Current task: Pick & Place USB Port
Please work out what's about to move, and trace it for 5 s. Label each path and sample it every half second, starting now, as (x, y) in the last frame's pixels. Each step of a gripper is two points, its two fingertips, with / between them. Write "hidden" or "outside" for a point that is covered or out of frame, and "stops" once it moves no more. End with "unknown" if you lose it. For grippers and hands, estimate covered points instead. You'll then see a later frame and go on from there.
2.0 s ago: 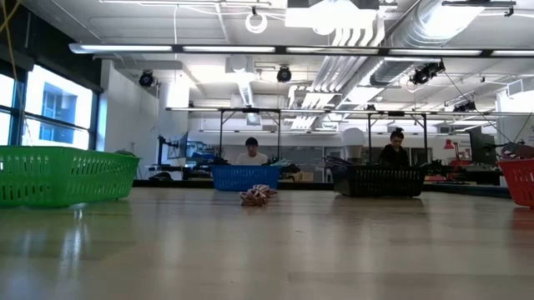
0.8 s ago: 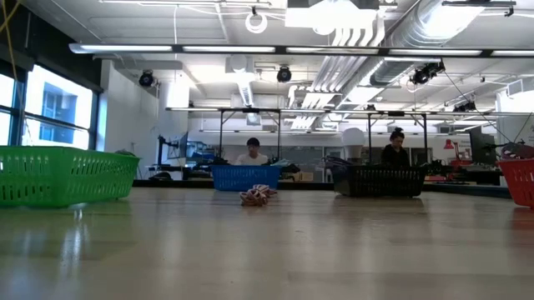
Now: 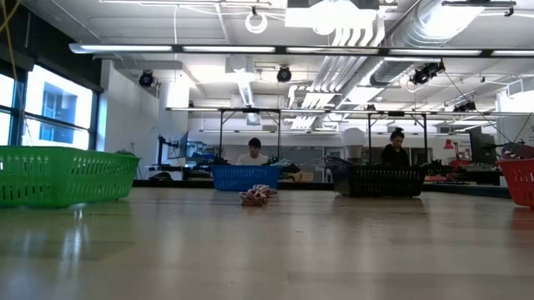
green USB cable: hidden (219, 18) (89, 52) (60, 91) (60, 122) (93, 150) stops
robot's left gripper: outside outside (97, 42)/(97, 41) (66, 104)/(66, 104) (66, 127)/(67, 127) (74, 128)/(74, 130) (96, 91)/(94, 90) (111, 81)/(106, 76) (92, 92)/(81, 88) (87, 95)/(74, 91) (99, 89)/(88, 87)
robot's right gripper: outside outside outside outside outside outside outside (284, 5)/(285, 19) (252, 76)/(263, 91) (237, 124)/(250, 138) (243, 170)/(258, 178)

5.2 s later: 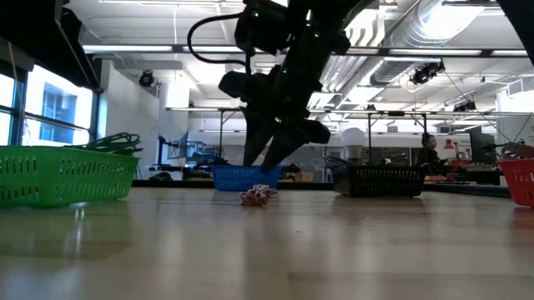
red and white USB cable: (257, 196) (257, 196) (255, 196) (256, 196) (247, 155) (217, 54) hidden (511, 48) (518, 87) (523, 136) (518, 153)
robot's left gripper: (99, 89)/(88, 87) (99, 88)/(88, 86) (101, 87)/(90, 86) (102, 87)/(91, 85) (100, 92)/(89, 91) (95, 100)/(82, 99) (87, 104)/(72, 101) (89, 102)/(75, 98) (90, 102)/(76, 98) (93, 101)/(80, 97) (94, 100)/(81, 97)
robot's right gripper: (248, 166)/(263, 172) (249, 182)/(264, 187) (245, 184)/(259, 188) (247, 214)/(262, 217) (259, 204)/(260, 204) (214, 70)/(215, 71) outside outside outside outside outside

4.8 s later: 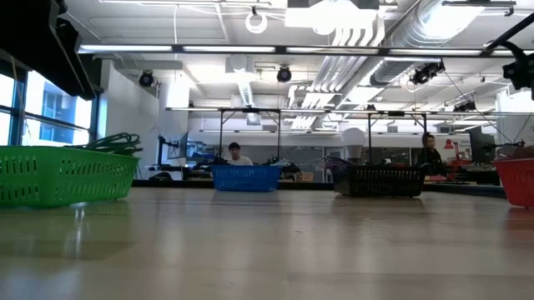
blue-gray USB cable: hidden hidden hidden hidden hidden hidden hidden hidden hidden (73, 44) (158, 75)
robot's left gripper: (94, 100)/(82, 97) (94, 100)/(81, 97) (89, 102)/(75, 98) outside outside outside outside outside outside (2, 57)/(2, 57) (201, 83)/(201, 83)
robot's right gripper: outside outside (511, 64)/(519, 70) (453, 9)/(453, 24) (438, 8)/(436, 21) (425, 11)/(422, 20) (437, 9)/(431, 21) outside outside outside outside

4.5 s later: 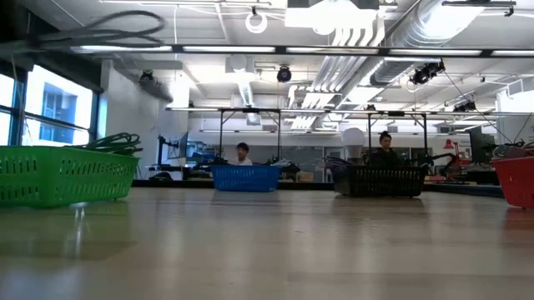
blue-gray USB cable: (73, 44) (158, 75) (243, 106) (257, 131) (253, 154) (251, 167) stops
robot's left gripper: (2, 57)/(2, 57) (201, 83)/(201, 83) (250, 108)/(250, 108) (252, 118)/(252, 118) (253, 147)/(253, 147) (248, 157)/(248, 157) (243, 170)/(243, 170) (239, 168)/(240, 169) (239, 120)/(237, 123) (221, 22)/(221, 22) outside
robot's right gripper: outside outside outside outside outside outside/(396, 7) (397, 3)/(395, 16) (397, 3)/(395, 16) outside outside outside

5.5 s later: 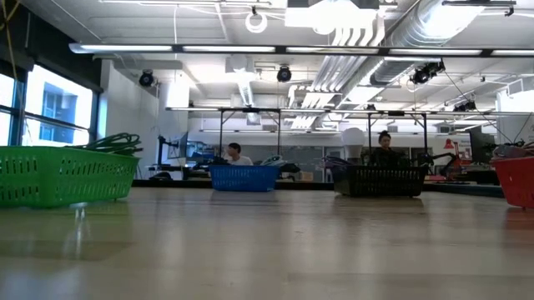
robot's left gripper: outside (99, 15)/(99, 15) (88, 8)/(88, 8) (79, 29)/(79, 29) (25, 14)/(25, 14) (32, 38)/(32, 38) (60, 39)/(60, 39) (66, 43)/(66, 43) (68, 44)/(68, 44) (83, 55)/(83, 55) (118, 75)/(118, 75)
robot's right gripper: outside outside outside outside outside (510, 16)/(510, 16) (470, 38)/(470, 38) (454, 47)/(454, 47) (451, 43)/(451, 43) stops

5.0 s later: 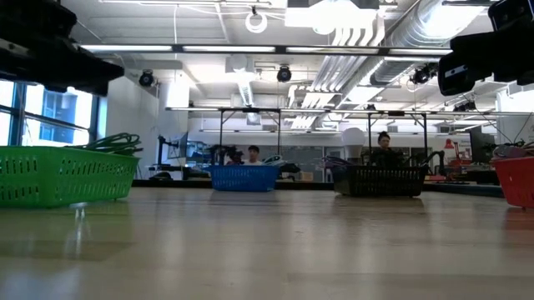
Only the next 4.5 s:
robot's left gripper: (118, 75)/(118, 75) (135, 87)/(135, 87) (131, 82)/(131, 82) (133, 67)/(133, 67) (134, 61)/(134, 61) (131, 61)/(131, 61) (130, 59)/(130, 59) (131, 72)/(131, 72) (135, 78)/(135, 78) (135, 78)/(135, 78)
robot's right gripper: (451, 43)/(451, 43) (455, 45)/(455, 45) (442, 56)/(442, 56) (443, 57)/(443, 57) (443, 54)/(443, 54) (438, 54)/(438, 54) (436, 46)/(436, 46) (422, 67)/(422, 67) stops

